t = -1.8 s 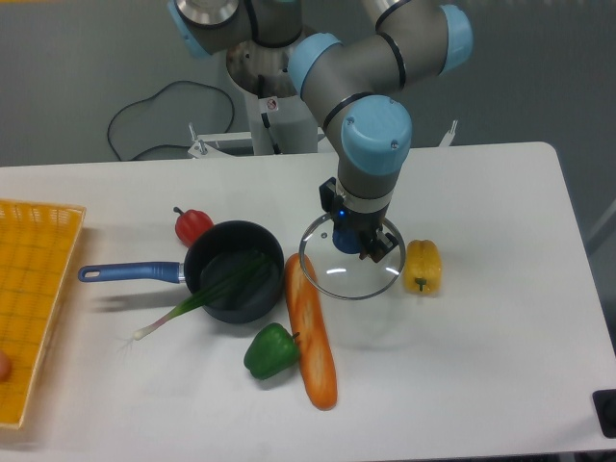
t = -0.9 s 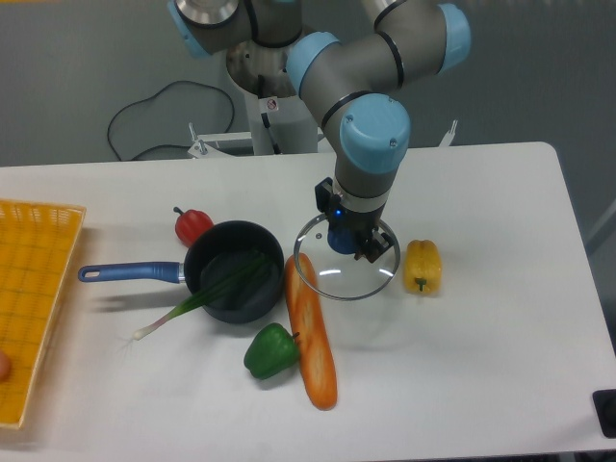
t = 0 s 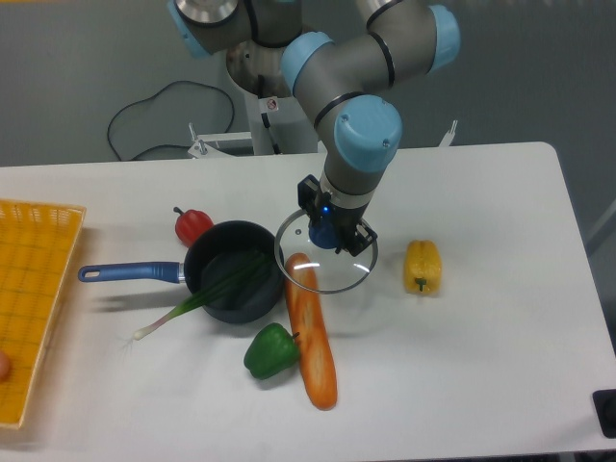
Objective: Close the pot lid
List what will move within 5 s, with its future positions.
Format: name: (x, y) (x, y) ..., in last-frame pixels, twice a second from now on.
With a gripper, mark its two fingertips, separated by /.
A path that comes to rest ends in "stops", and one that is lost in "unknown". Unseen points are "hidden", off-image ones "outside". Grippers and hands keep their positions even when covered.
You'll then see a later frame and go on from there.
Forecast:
glass lid with blue knob: (325, 248) (304, 252) (279, 256) (260, 261) (251, 262) (244, 262) (237, 262) (235, 262) stops
gripper: (335, 245)/(317, 229) (320, 244)/(301, 228) (292, 250)/(271, 236) (268, 256)/(246, 243) (260, 254)/(239, 241) (252, 254)/(230, 241) (247, 254)/(225, 241) (247, 254)/(225, 241) (244, 255)/(221, 242) stops

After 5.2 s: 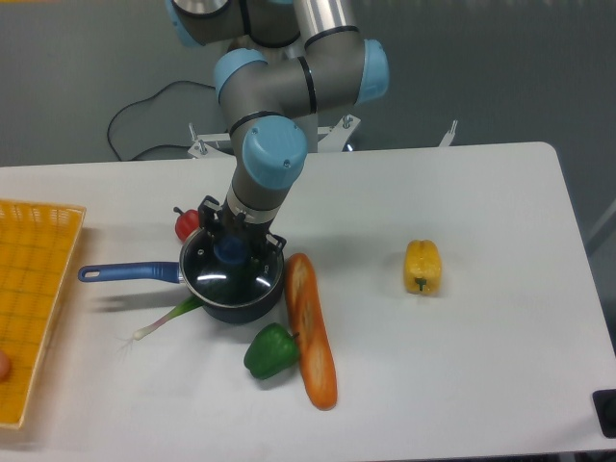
gripper: (243, 258)/(219, 245) (244, 259)/(219, 245) (244, 259)/(219, 245) (244, 260)/(219, 245) (246, 262)/(219, 247) (250, 264)/(216, 244) (254, 267)/(215, 244) (276, 273)/(229, 246) (300, 273)/(259, 241) (344, 261)/(303, 227) (386, 249)/(351, 211)

